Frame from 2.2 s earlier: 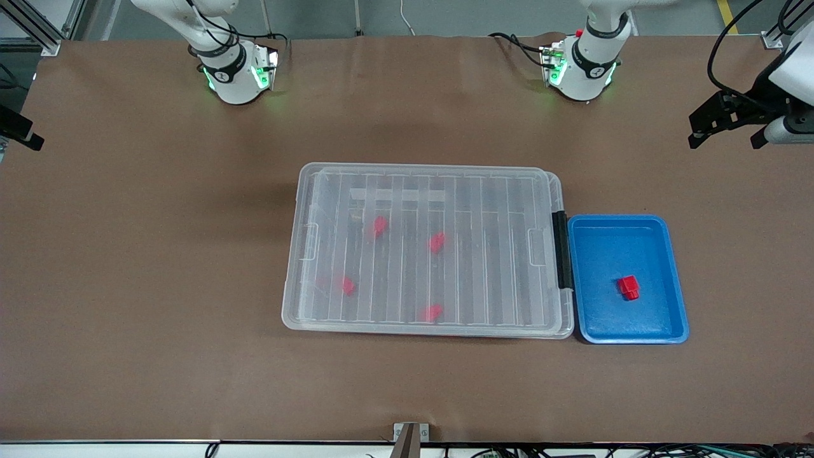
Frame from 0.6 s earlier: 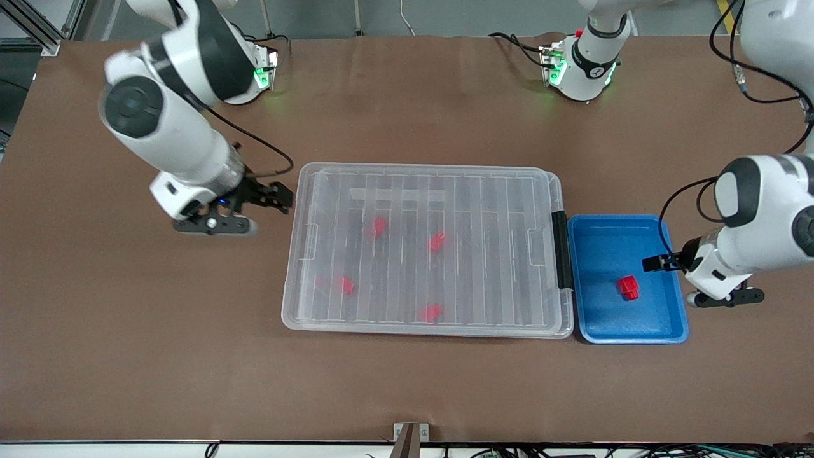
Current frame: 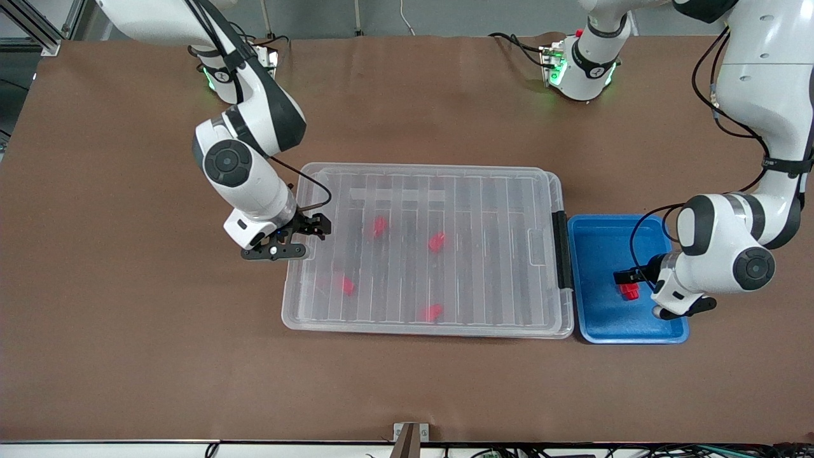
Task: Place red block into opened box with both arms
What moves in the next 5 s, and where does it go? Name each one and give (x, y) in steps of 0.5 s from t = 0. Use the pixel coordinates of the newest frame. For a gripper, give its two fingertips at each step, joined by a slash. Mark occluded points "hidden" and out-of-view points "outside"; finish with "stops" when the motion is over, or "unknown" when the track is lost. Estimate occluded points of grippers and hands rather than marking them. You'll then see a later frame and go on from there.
red block: (628, 288) (629, 288) (629, 290) (602, 280) (573, 270) (552, 262) hidden hidden hidden hidden hidden
clear plastic lid: (422, 249) (419, 249) (414, 249) (391, 249) (367, 248) (349, 248) (345, 248) stops
robot's left gripper: (616, 277)/(649, 268) (612, 285)/(636, 278) (619, 286)/(630, 283) (632, 288)/(645, 284) (594, 268)/(609, 265) (531, 248)/(546, 245) (507, 250)/(521, 248) (499, 253)/(512, 253) (495, 256)/(507, 256) (491, 256)/(506, 257) (487, 261)/(522, 263)
robot's right gripper: (284, 238)/(321, 236) (277, 242)/(315, 239) (273, 243)/(311, 240) (265, 244)/(303, 240) (234, 246)/(273, 240) (203, 245)/(242, 238) (189, 244)/(230, 237) (84, 201)/(137, 203) (35, 152)/(87, 158) stops

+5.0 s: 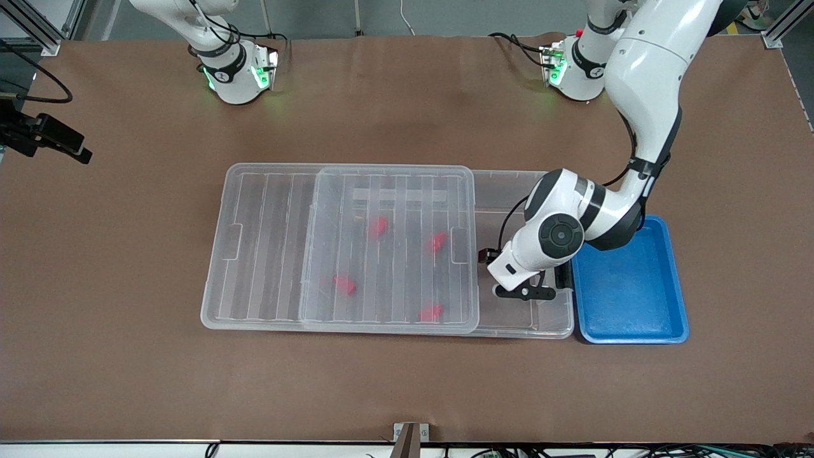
clear plastic lid: (342, 248) (342, 248) (342, 248) (342, 248) (344, 248) (360, 248) (377, 248) (399, 249) (413, 249) stops
robot's left gripper: (487, 260)/(522, 263) (495, 262)/(533, 264) (576, 241)/(626, 239) (669, 195)/(728, 195) (686, 153)/(742, 154) (674, 146)/(729, 147) (675, 146)/(731, 147) (673, 148)/(728, 149) (680, 140)/(738, 142) (672, 150)/(727, 152) (672, 151)/(727, 153)
robot's right gripper: (37, 153)/(88, 159) (37, 153)/(88, 159) (52, 165)/(99, 169) (148, 228)/(162, 227) (192, 230)/(193, 230) (228, 223)/(229, 223) (253, 224)/(253, 224) (277, 227)/(278, 227) (288, 229)/(288, 229) (262, 231)/(271, 229) (113, 203)/(157, 206)

